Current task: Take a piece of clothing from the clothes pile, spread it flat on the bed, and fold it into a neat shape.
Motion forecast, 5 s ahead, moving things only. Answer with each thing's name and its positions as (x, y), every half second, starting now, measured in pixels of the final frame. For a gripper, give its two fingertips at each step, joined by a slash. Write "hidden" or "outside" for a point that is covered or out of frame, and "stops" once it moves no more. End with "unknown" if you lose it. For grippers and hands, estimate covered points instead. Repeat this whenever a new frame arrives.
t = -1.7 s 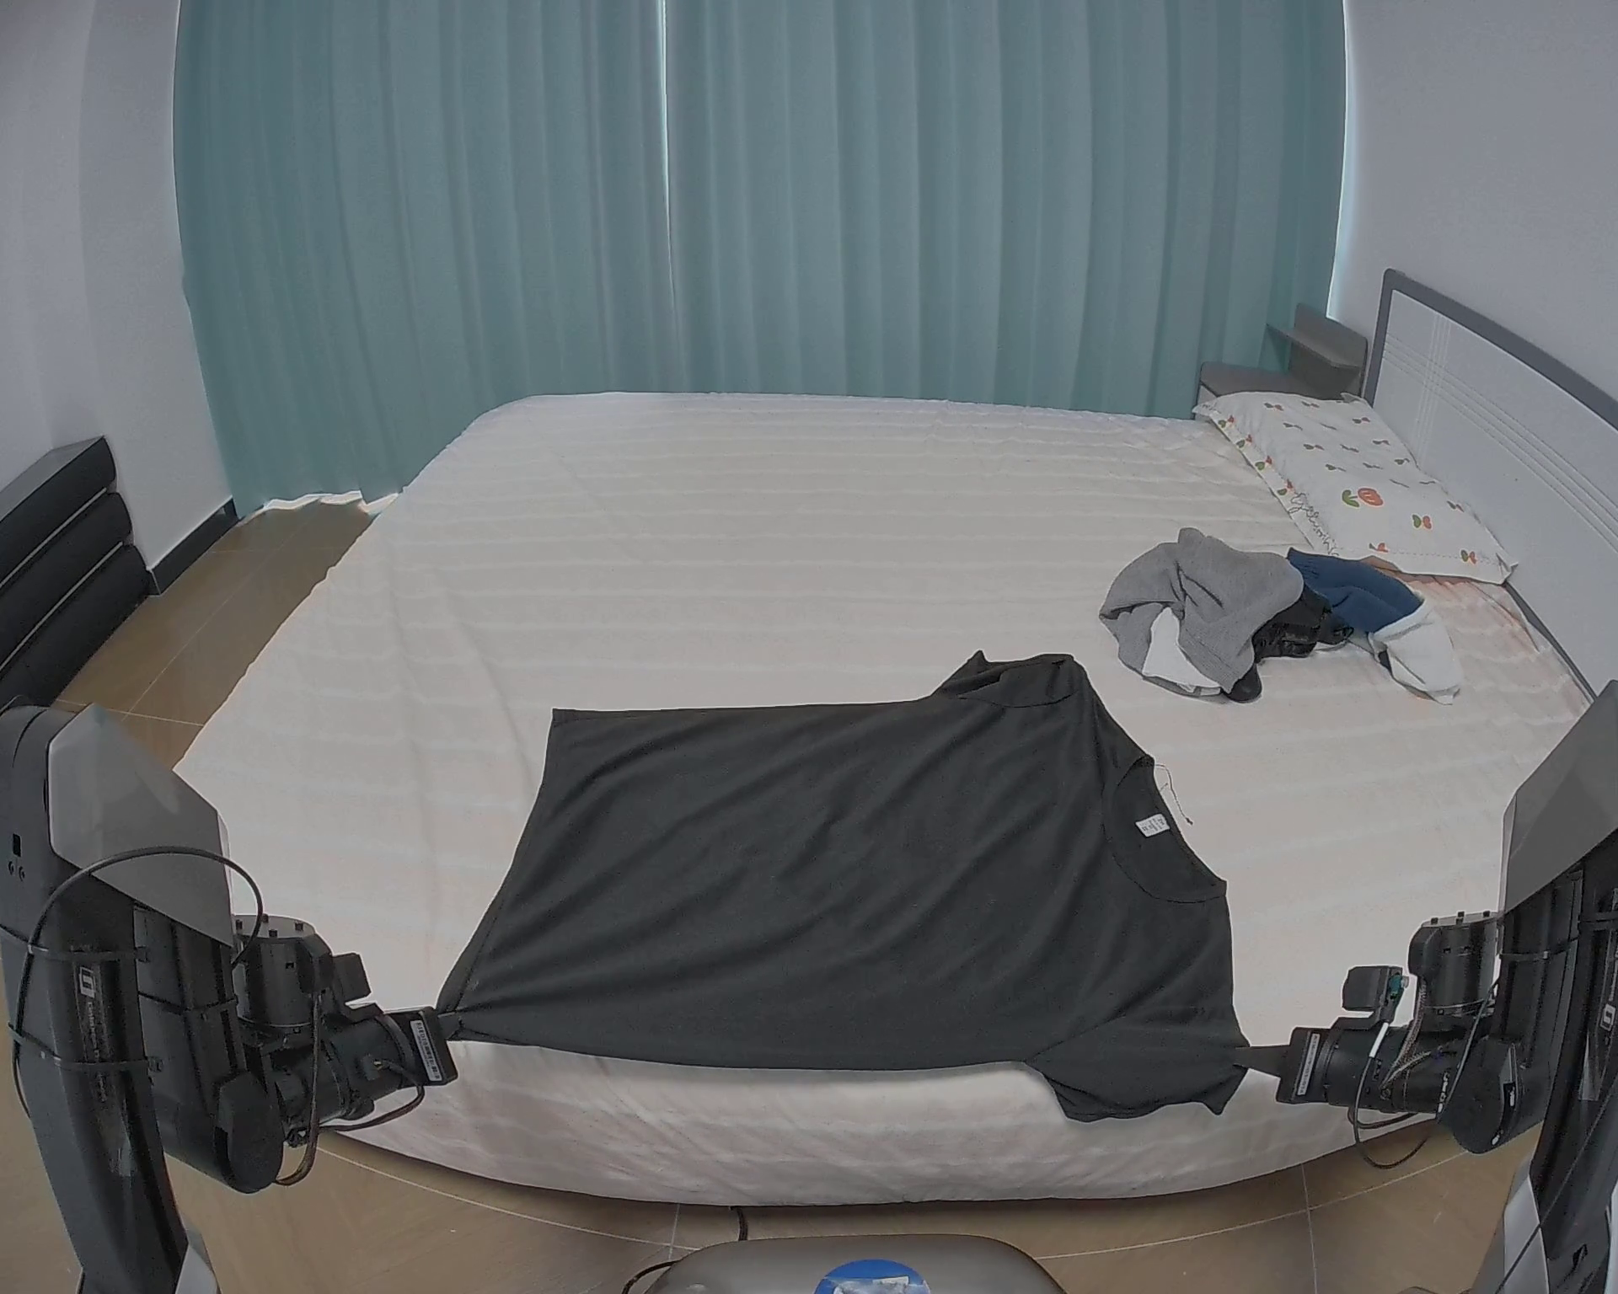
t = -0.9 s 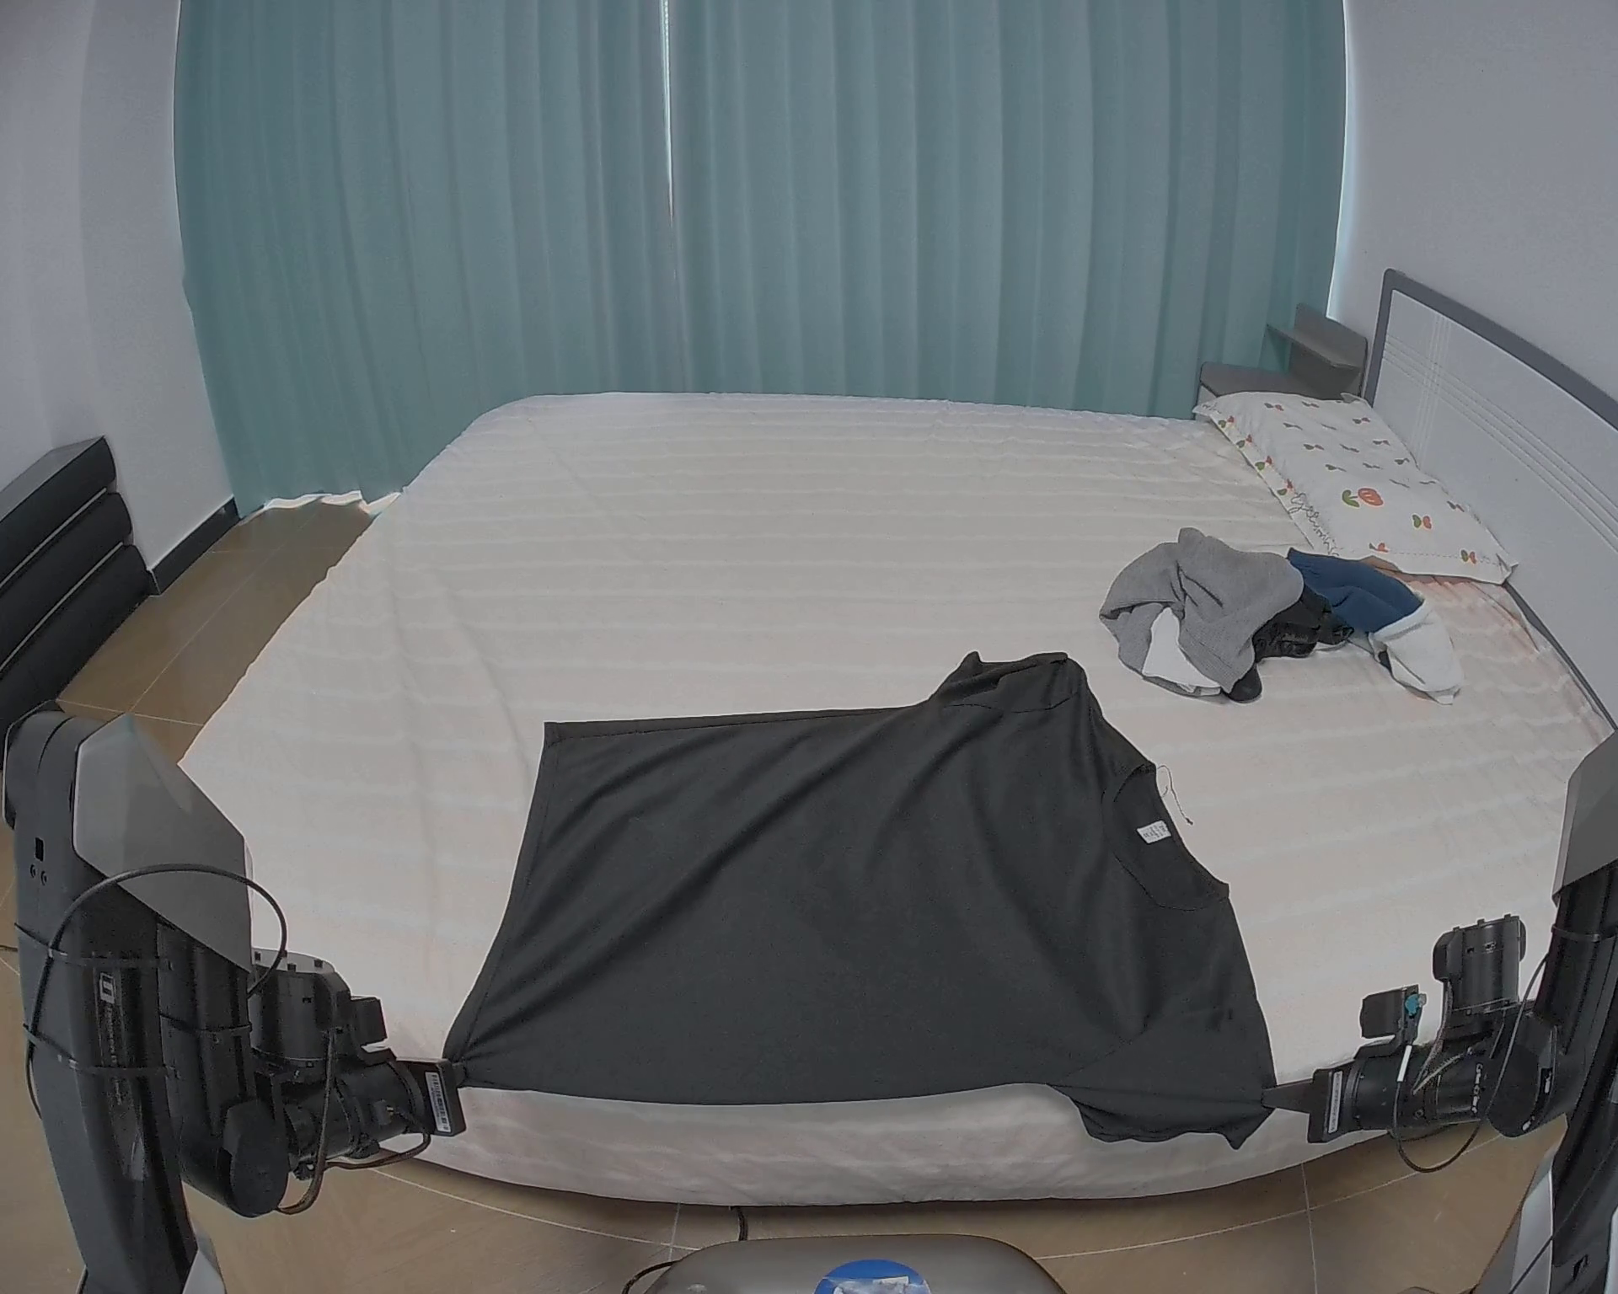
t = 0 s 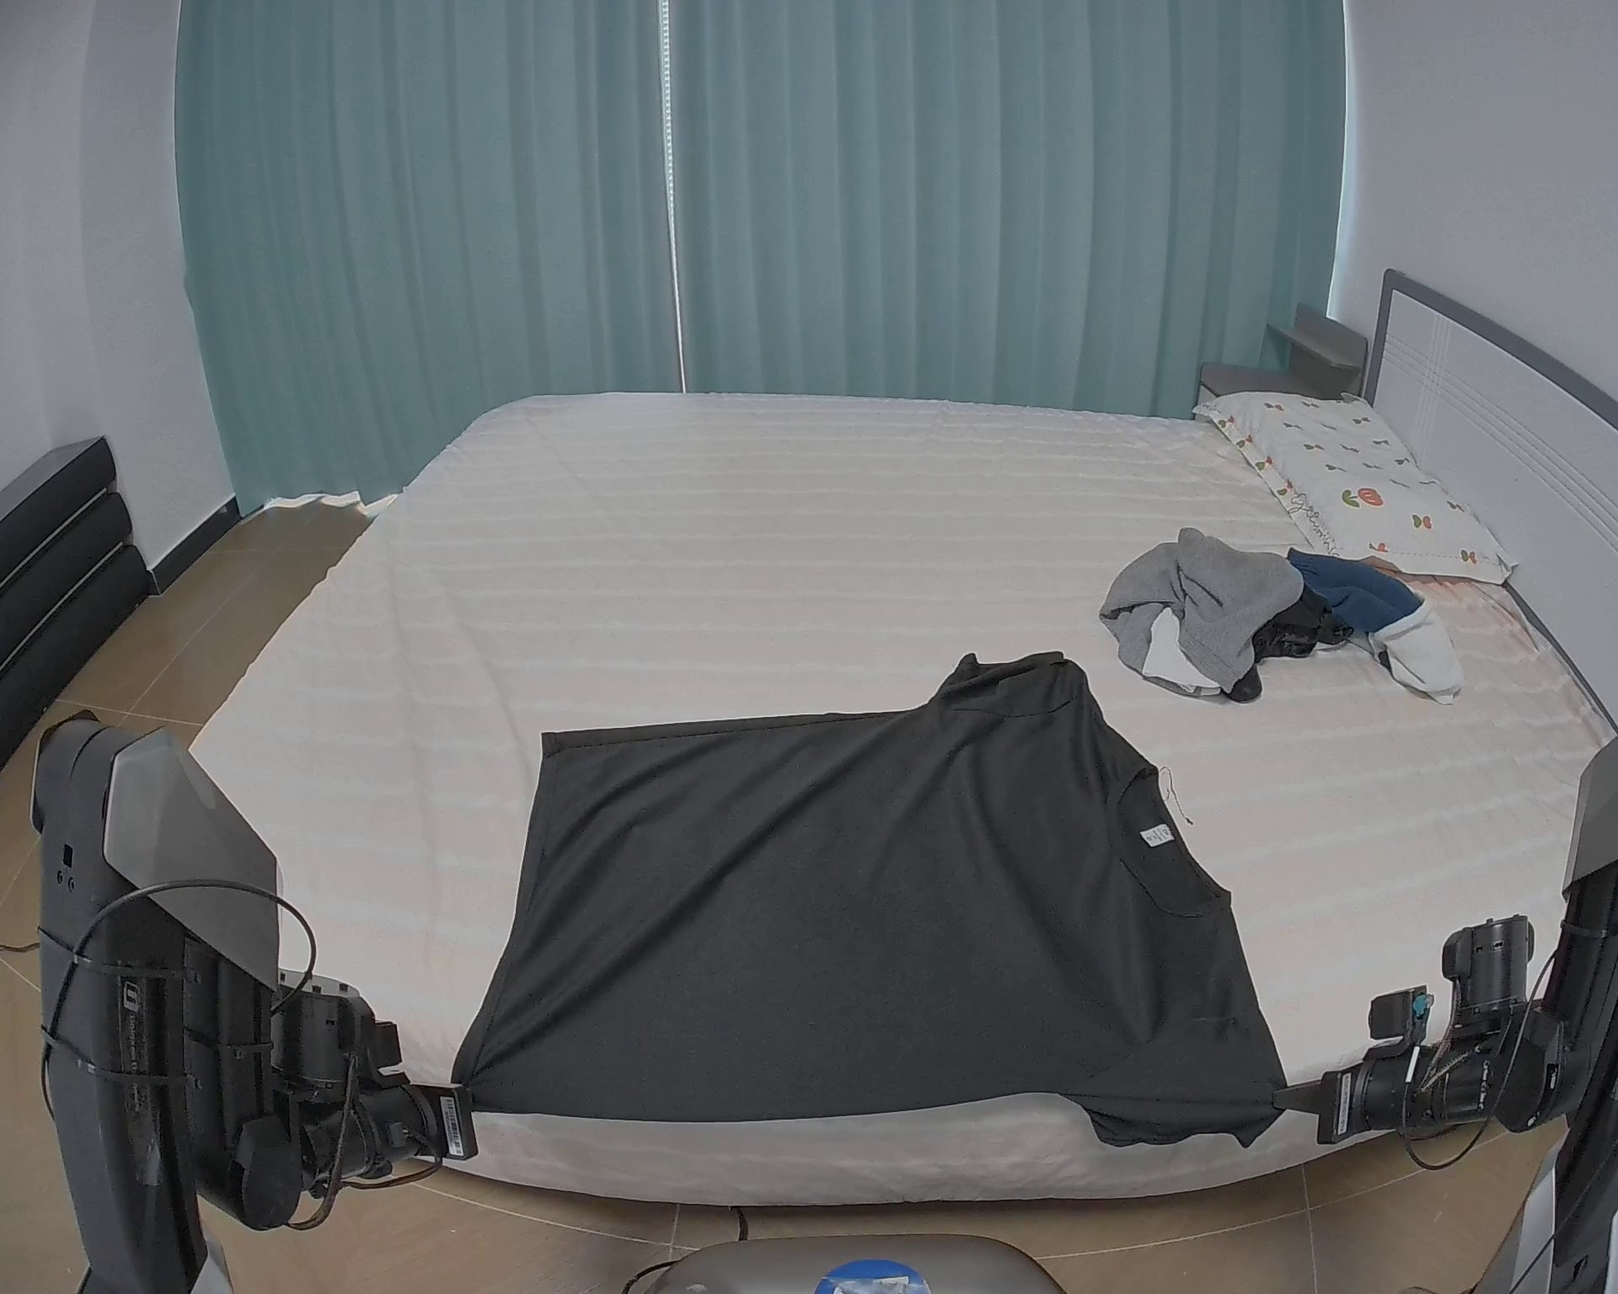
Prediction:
black T-shirt: (877, 915) (877, 911) (877, 908) (877, 901) (877, 882) (877, 902) (875, 912) (873, 907) (877, 908) (878, 915) (877, 921)
robot's left gripper: (458, 1098)/(463, 1098) (435, 1100)/(441, 1101) (421, 1103)/(427, 1104) (434, 966)/(439, 964) (430, 896)/(435, 893) (439, 926)/(443, 923) (454, 926)/(459, 923) (453, 912)/(457, 909) (435, 934)/(440, 932) (405, 950)/(410, 949) (410, 982)/(416, 981)
robot's right gripper: (1282, 1089)/(1286, 1088) (1281, 1120)/(1285, 1118) (1290, 1118)/(1294, 1116) (1294, 972)/(1298, 973) (1284, 883)/(1287, 884) (1281, 887)/(1285, 889) (1256, 893)/(1259, 894) (1247, 862)/(1250, 864) (1270, 908)/(1274, 909) (1304, 964)/(1307, 964) (1296, 990)/(1299, 990)

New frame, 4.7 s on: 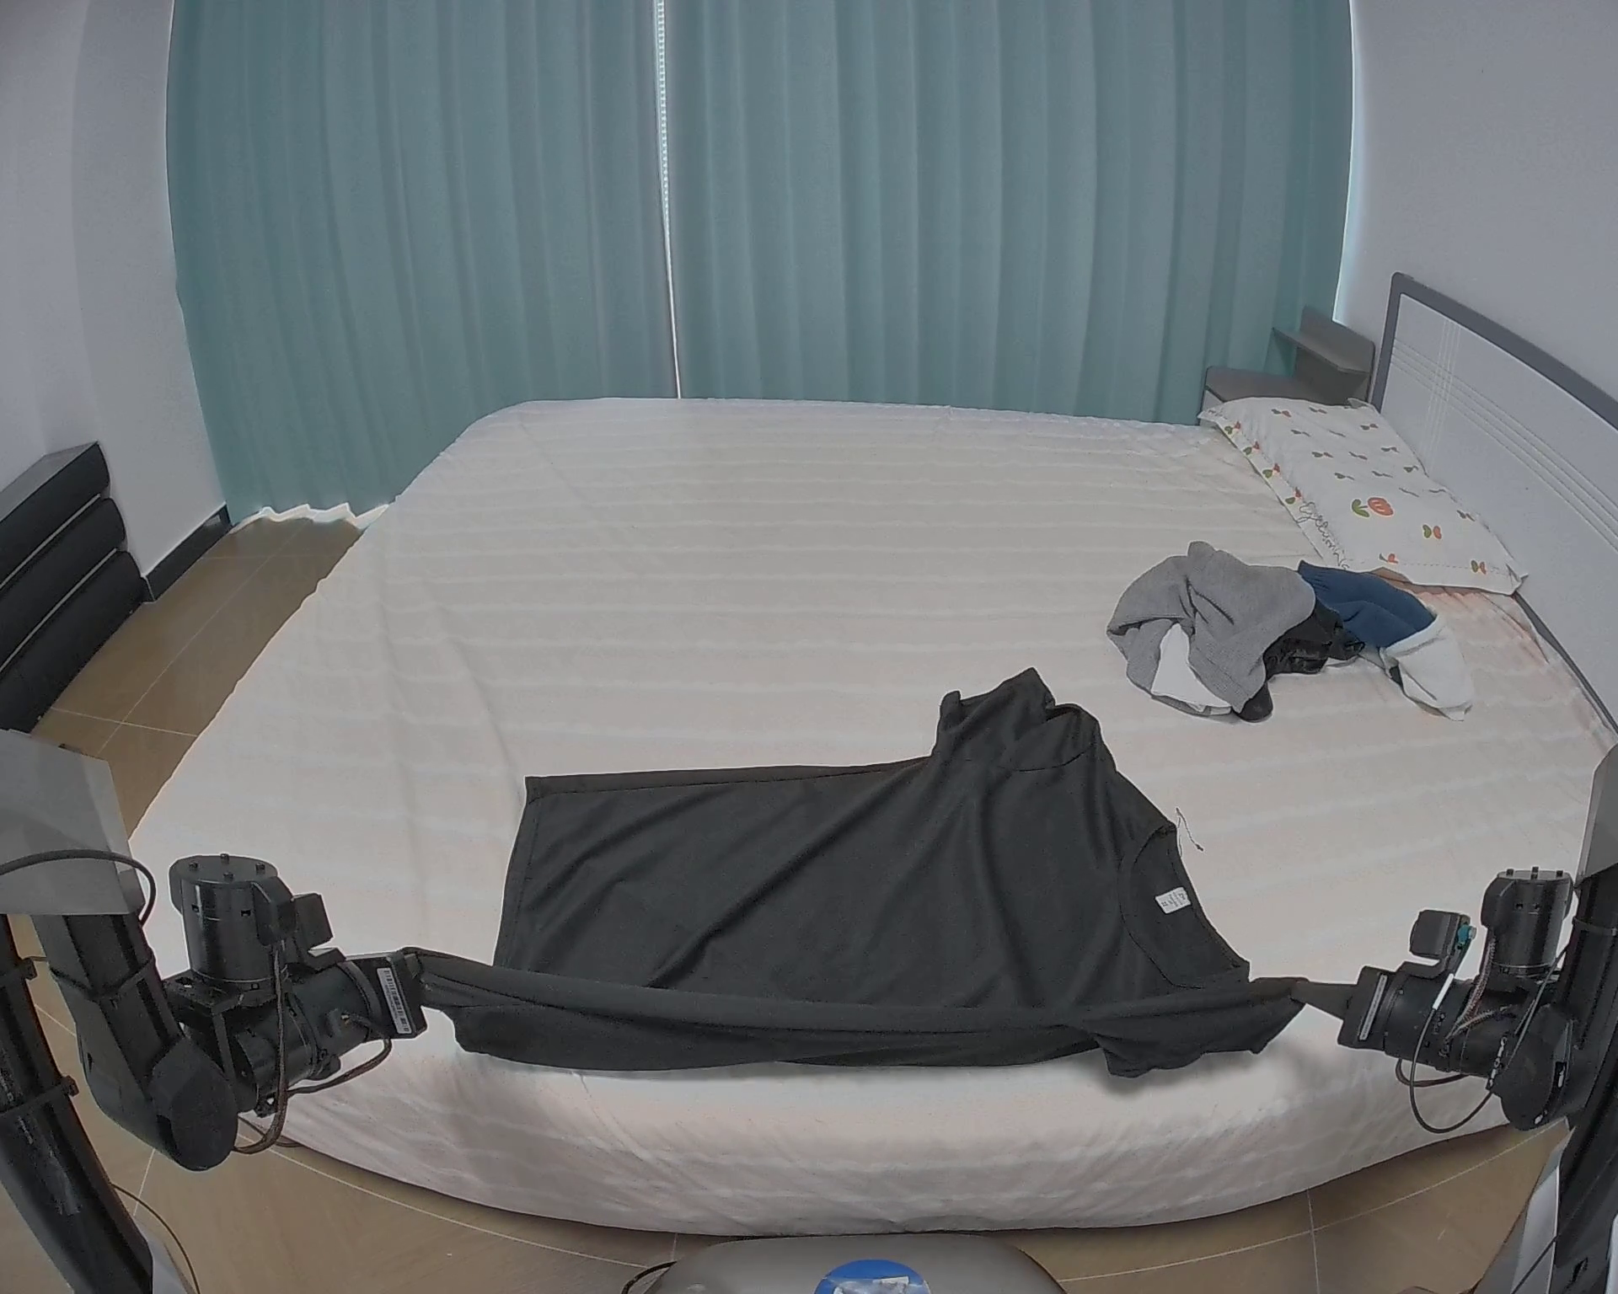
robot's left gripper: (403, 963)/(409, 962) (417, 974)/(422, 973) (439, 940)/(444, 938) (436, 941)/(441, 939) (462, 921)/(467, 919) (475, 922)/(480, 920) (469, 938)/(519, 910) (447, 944)/(521, 887) (460, 973)/(530, 909) (473, 957)/(530, 889) (463, 973)/(518, 903)
robot's right gripper: (1304, 976)/(1307, 977) (1291, 968)/(1295, 969) (1250, 912)/(1253, 913) (1252, 893)/(1255, 894) (1245, 884)/(1249, 885) (1221, 878)/(1225, 880) (1193, 875)/(1228, 892) (1199, 859)/(1240, 913) stops

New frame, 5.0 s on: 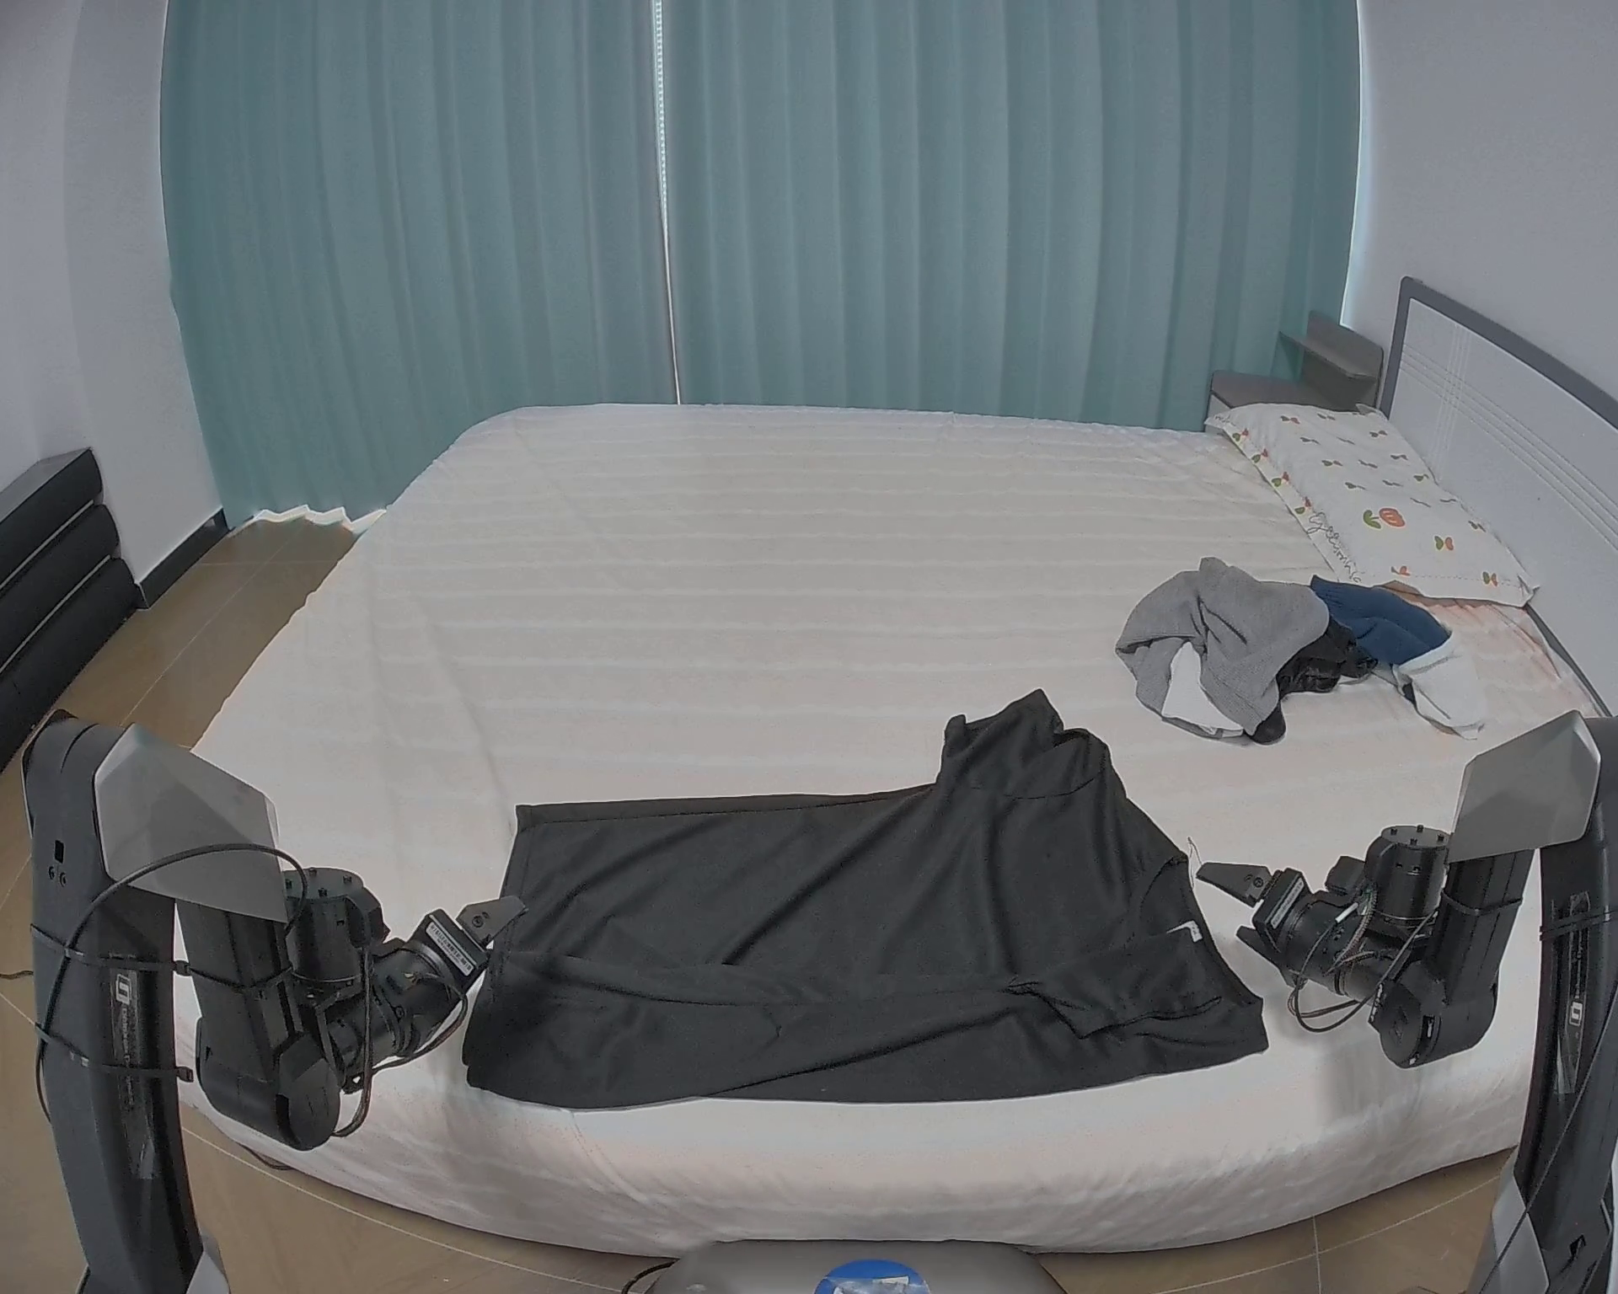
robot's left gripper: (462, 976)/(517, 906) (462, 970)/(520, 904) (469, 981)/(543, 941) (462, 1010)/(541, 975) (480, 977)/(485, 974) (470, 975)/(474, 972) (469, 961)/(473, 958) (471, 966)/(475, 963) (472, 966)/(476, 963) (468, 958)/(472, 954) (450, 952)/(455, 950)
robot's right gripper: (1208, 861)/(1245, 921) (1205, 863)/(1243, 922) (1204, 866)/(1242, 925) (1202, 867)/(1240, 926) (1201, 867)/(1240, 925) (1193, 888)/(1238, 939) (1144, 917)/(1199, 949) (1134, 927)/(1192, 952) (1145, 936)/(1187, 954) (1190, 950)/(1193, 951) (1224, 938)/(1226, 939)

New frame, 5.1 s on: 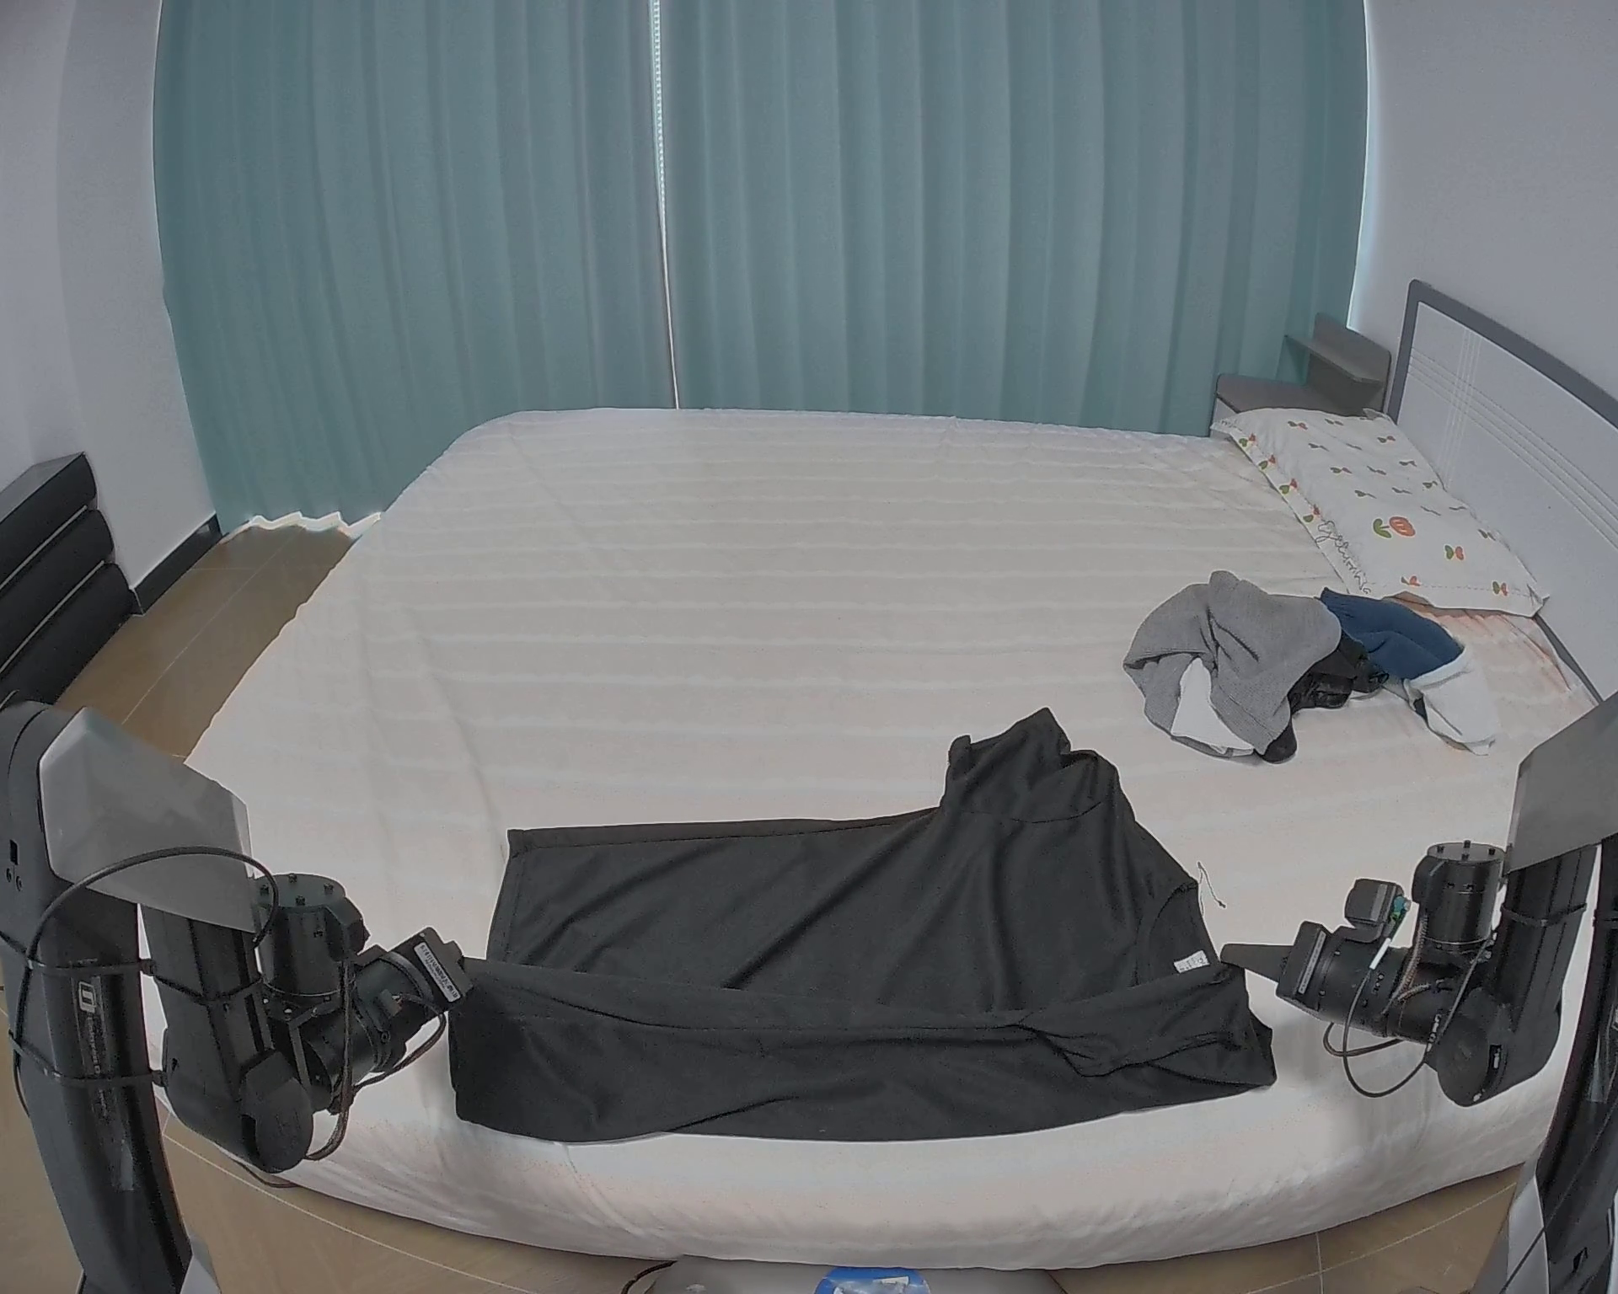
robot's left gripper: (448, 953)/(453, 950) (418, 958)/(422, 955) (404, 974)/(409, 971) (408, 1016)/(413, 1014) (396, 1063)/(402, 1063) (394, 1078)/(400, 1077) (420, 1018)/(426, 1016) (443, 991)/(448, 989) (450, 974)/(455, 972) (465, 974)/(470, 971) (436, 1000)/(520, 963)
robot's right gripper: (1230, 939)/(1233, 941) (1296, 953)/(1299, 955) (1320, 1007)/(1322, 1008) (1343, 1017)/(1346, 1018) (1340, 1069)/(1343, 1068) (1340, 1070)/(1343, 1070) (1333, 1002)/(1337, 1002) (1292, 960)/(1295, 961) (1263, 938)/(1267, 938) (1251, 934)/(1254, 935) (1233, 944)/(1238, 946)

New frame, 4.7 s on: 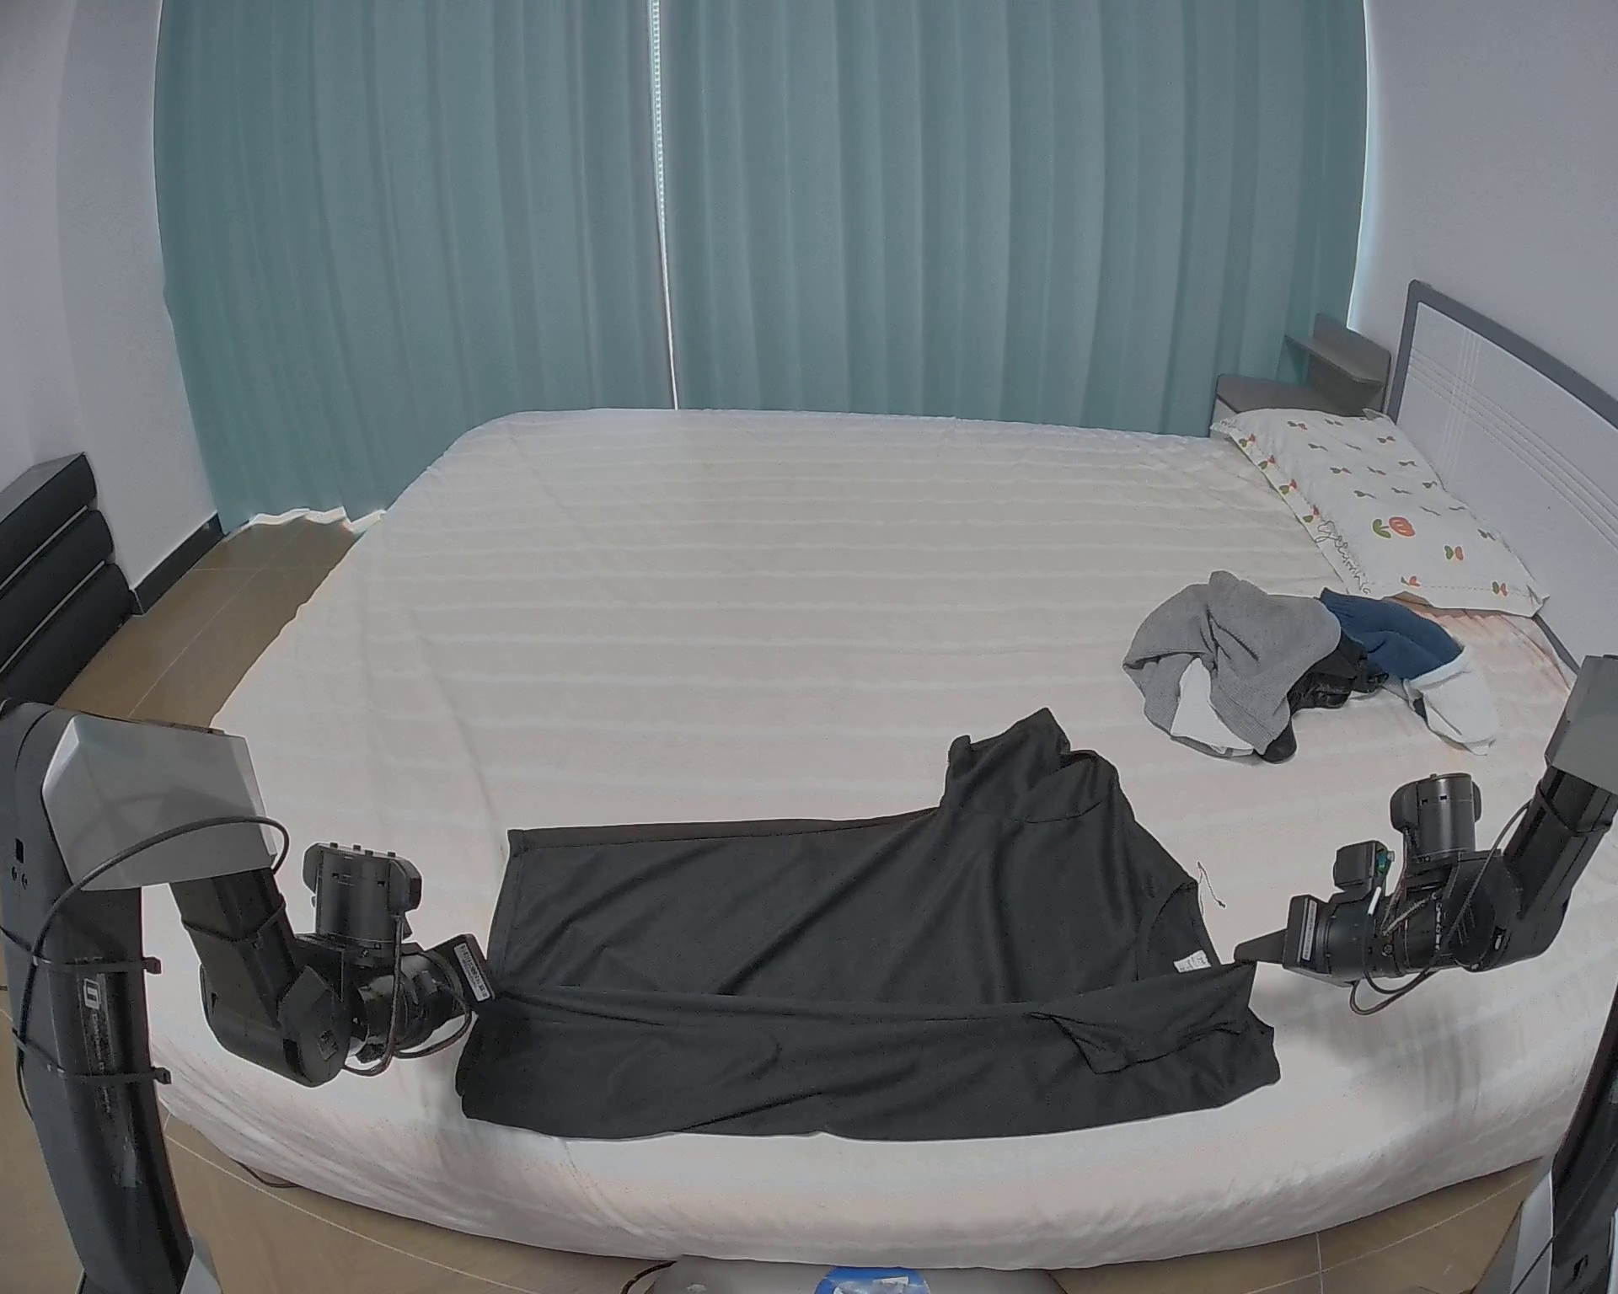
black T-shirt: (877, 970) (877, 970) (877, 970) (877, 958) (877, 945) stops
robot's left gripper: (467, 981)/(479, 976) (436, 1003)/(523, 959) (433, 986)/(509, 928) (437, 1005)/(509, 944) stops
robot's right gripper: (1242, 941)/(1246, 942) (1205, 942)/(1255, 961) (1176, 924)/(1237, 981) (1139, 930)/(1200, 992) (1109, 975)/(1177, 1030) (1112, 950)/(1179, 1007) (1113, 939)/(1180, 997) (1097, 939)/(1162, 998) (1132, 975)/(1135, 979) (1142, 989)/(1146, 993) (1138, 1014)/(1162, 1032)

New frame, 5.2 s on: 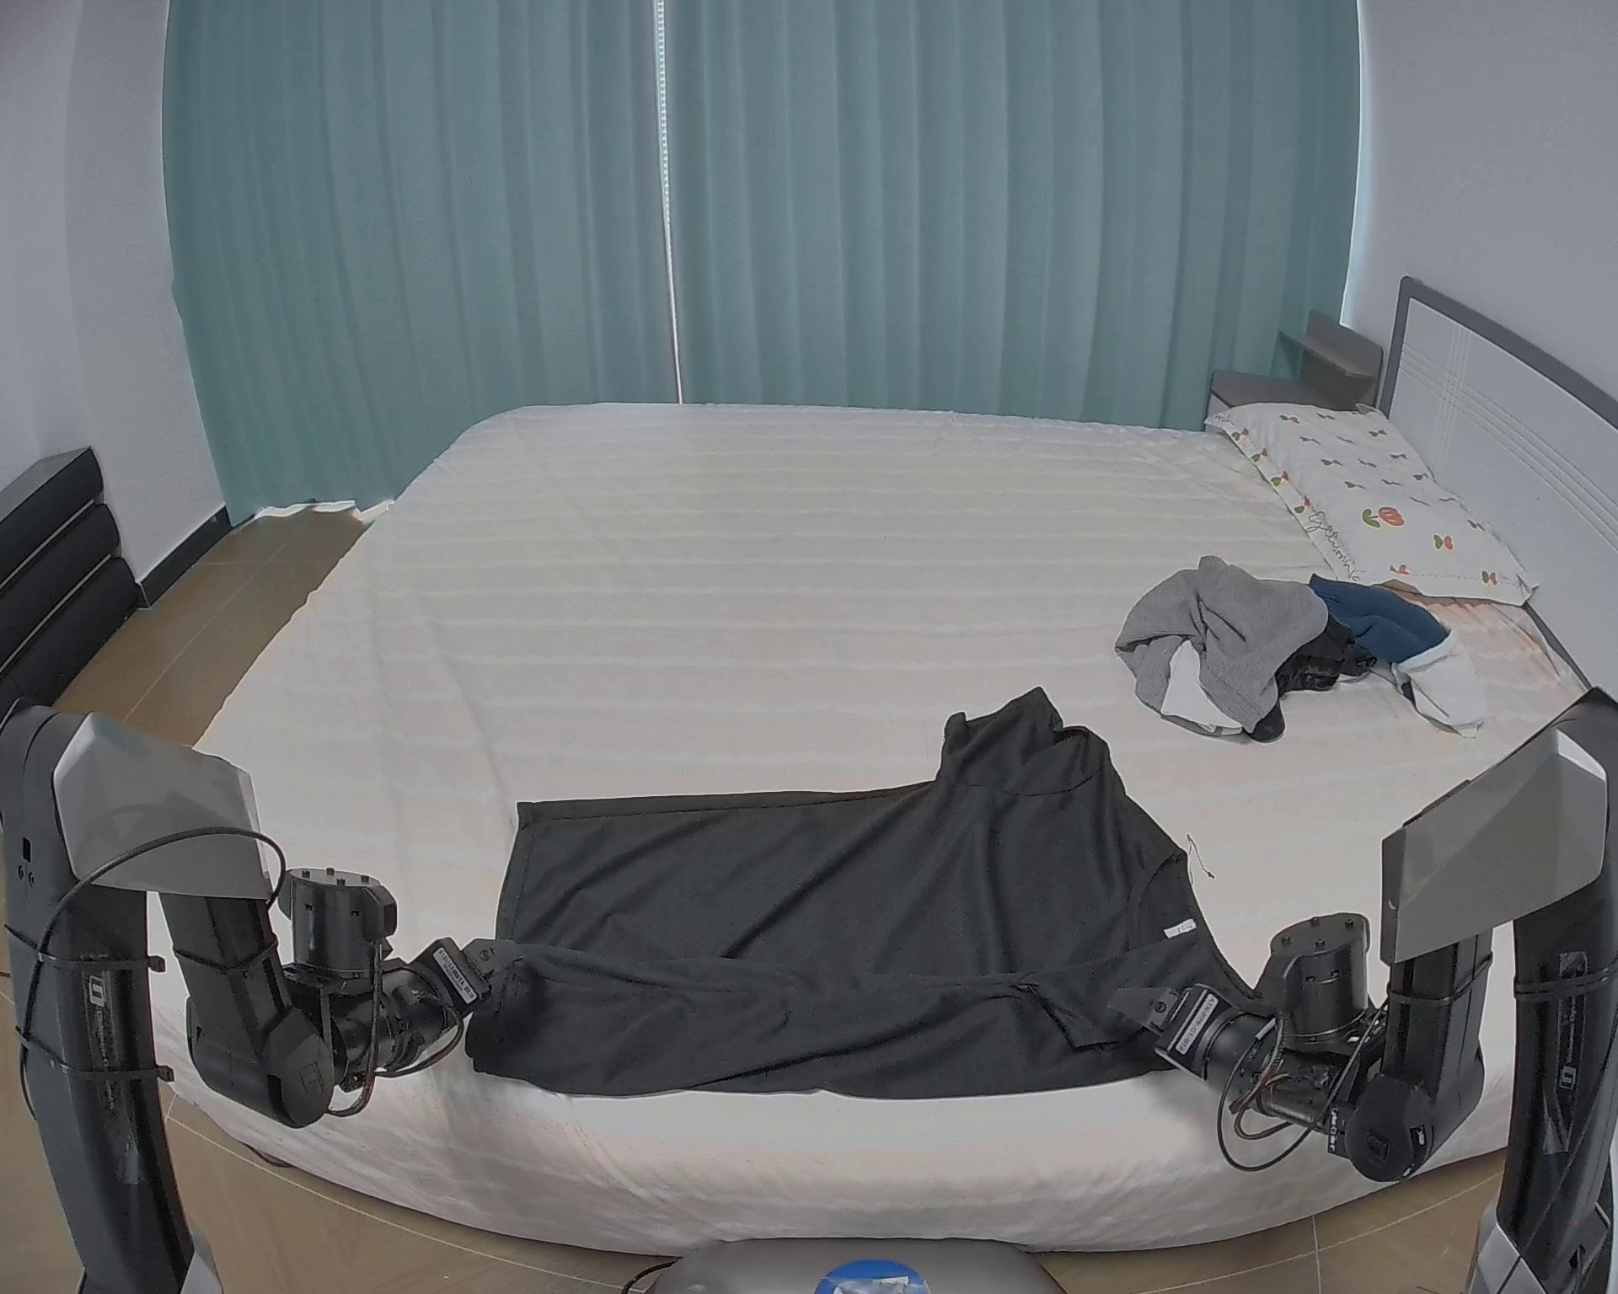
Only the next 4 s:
black T-shirt: (877, 938) (877, 938) (877, 938) (877, 938) (878, 938) (880, 938) (880, 940) (880, 961) (880, 985)
robot's right gripper: (1124, 986)/(1193, 1038) (1178, 931)/(1235, 994) (1164, 938)/(1219, 997) (1192, 975)/(1196, 979) (1212, 984)/(1215, 988) (1228, 1001)/(1232, 1003) (1205, 969)/(1258, 1020) (1216, 935)/(1260, 1000) (1213, 940)/(1258, 1004)

